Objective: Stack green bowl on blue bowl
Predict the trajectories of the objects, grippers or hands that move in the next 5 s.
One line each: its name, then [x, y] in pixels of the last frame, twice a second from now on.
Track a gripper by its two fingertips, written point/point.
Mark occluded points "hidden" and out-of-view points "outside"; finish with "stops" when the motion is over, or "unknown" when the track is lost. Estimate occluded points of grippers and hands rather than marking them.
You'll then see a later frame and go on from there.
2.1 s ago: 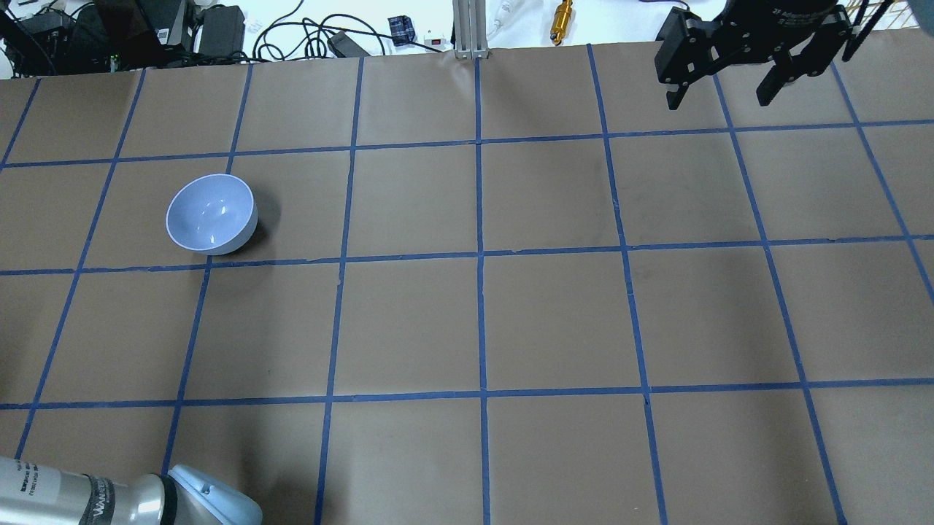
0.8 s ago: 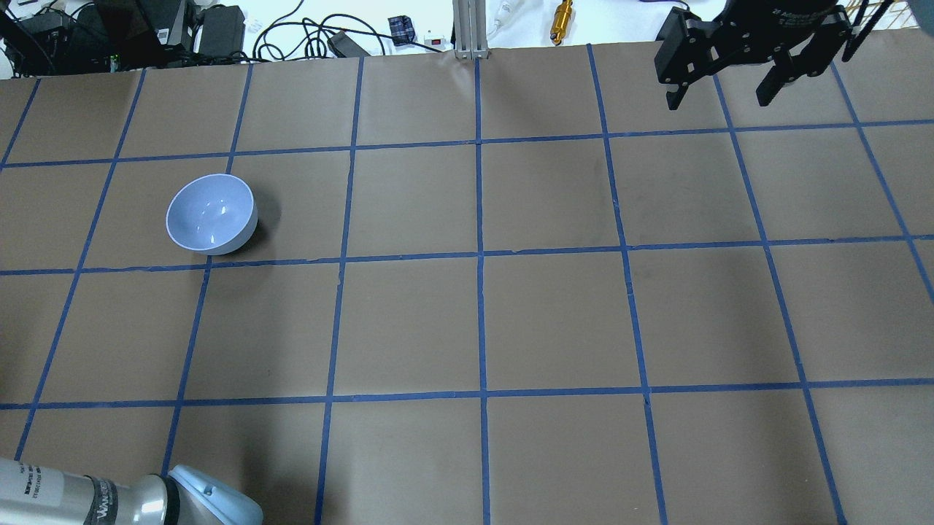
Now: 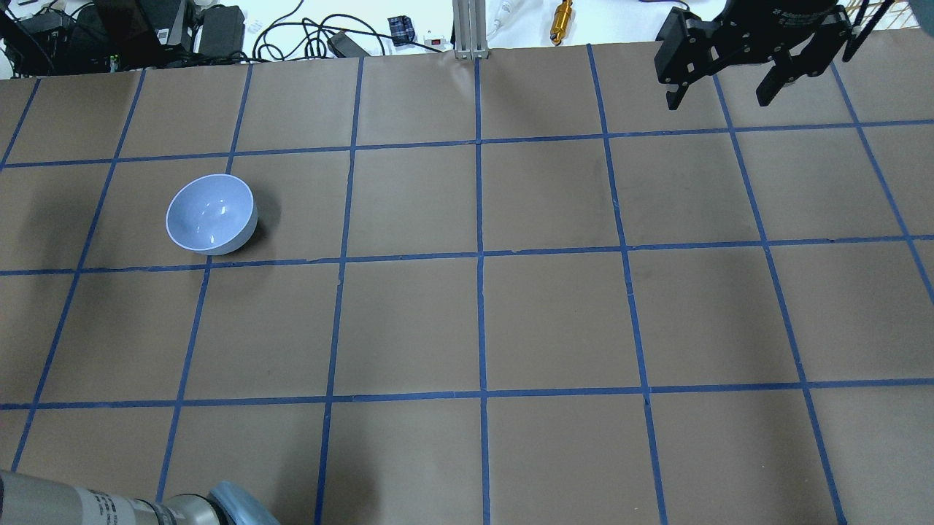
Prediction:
green bowl: hidden hidden [157, 122] [180, 155] [201, 187] [203, 201] [208, 211] stops
robot's left gripper: outside [52, 156]/[51, 160] [162, 165]/[161, 168] [197, 210]/[196, 214] [200, 230]/[200, 233] [202, 241]/[201, 244] [200, 225]/[196, 252] [179, 189]/[172, 240] [129, 157]/[136, 210] [149, 145]/[192, 181] [169, 167]/[240, 174]

